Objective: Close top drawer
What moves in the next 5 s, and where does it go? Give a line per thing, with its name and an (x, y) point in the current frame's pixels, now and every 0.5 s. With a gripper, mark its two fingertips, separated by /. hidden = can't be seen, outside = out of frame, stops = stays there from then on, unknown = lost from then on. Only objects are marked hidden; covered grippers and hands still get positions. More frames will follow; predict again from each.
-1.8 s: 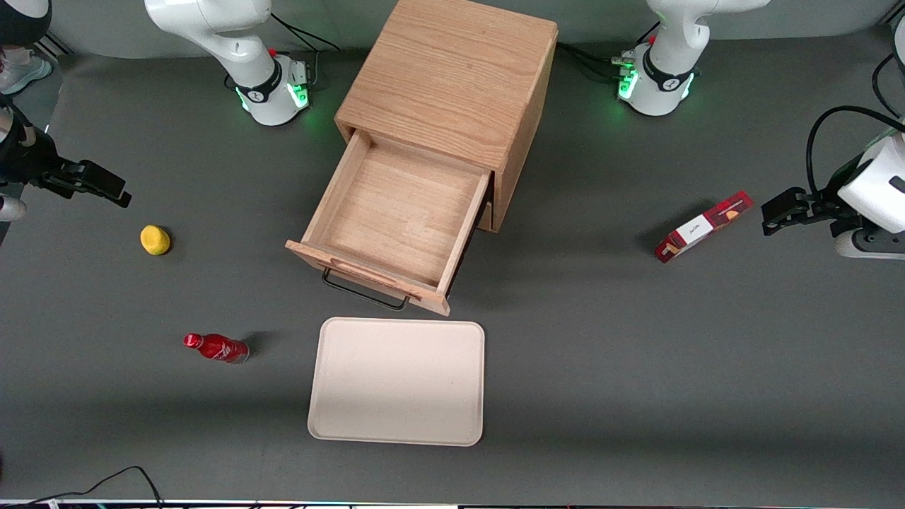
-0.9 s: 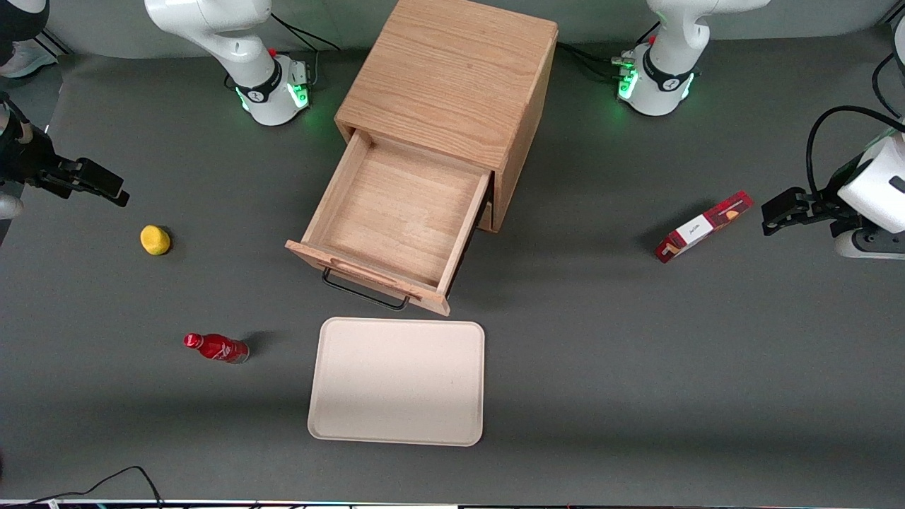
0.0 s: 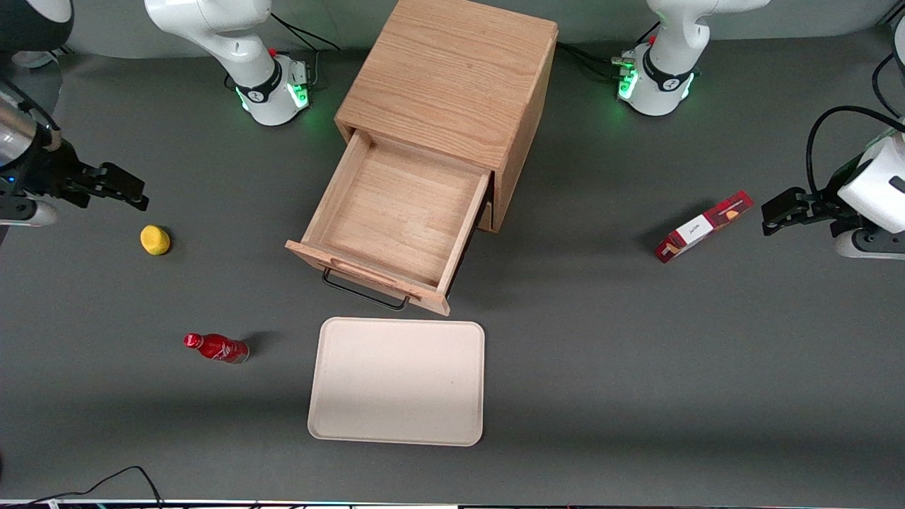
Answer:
gripper: (90, 203)/(143, 206) (157, 234)/(215, 224) (266, 248)/(320, 227) (294, 254)/(338, 218) (271, 280)/(300, 230) (282, 309)/(307, 259) (327, 317)/(344, 272) (343, 315)/(357, 272) (336, 317)/(350, 273) (335, 322)/(350, 277) (350, 329)/(366, 285)

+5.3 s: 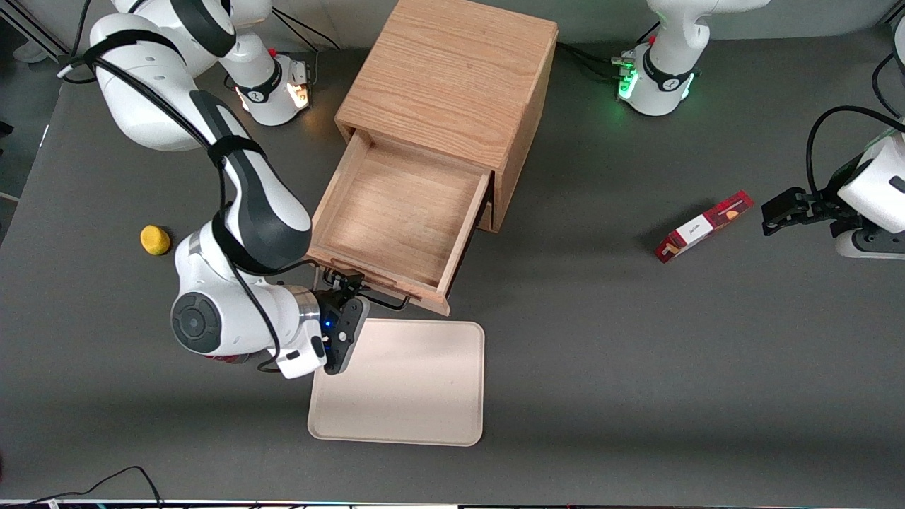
wooden top drawer: (396, 219) (396, 219) (401, 211) (408, 193) (417, 171) (426, 152) (437, 128) (443, 115) stops
gripper: (351, 331)/(367, 289) (354, 332)/(371, 290) (363, 325)/(380, 284) (379, 305)/(396, 265) (376, 276)/(393, 235) (381, 253)/(398, 213) (393, 226)/(409, 186) (405, 211)/(422, 172) (404, 211)/(422, 172) (400, 203)/(418, 162) (361, 204)/(386, 159)

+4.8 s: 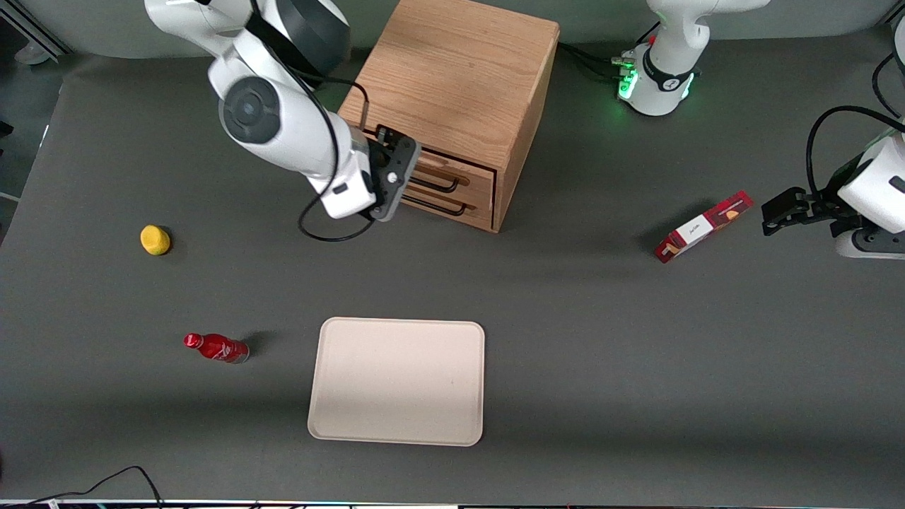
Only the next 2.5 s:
gripper: (386, 204)/(406, 159) (272, 160)/(320, 129) (184, 170)/(238, 162) (209, 213)/(260, 208) (101, 198)/(150, 205) (73, 160)/(128, 165)

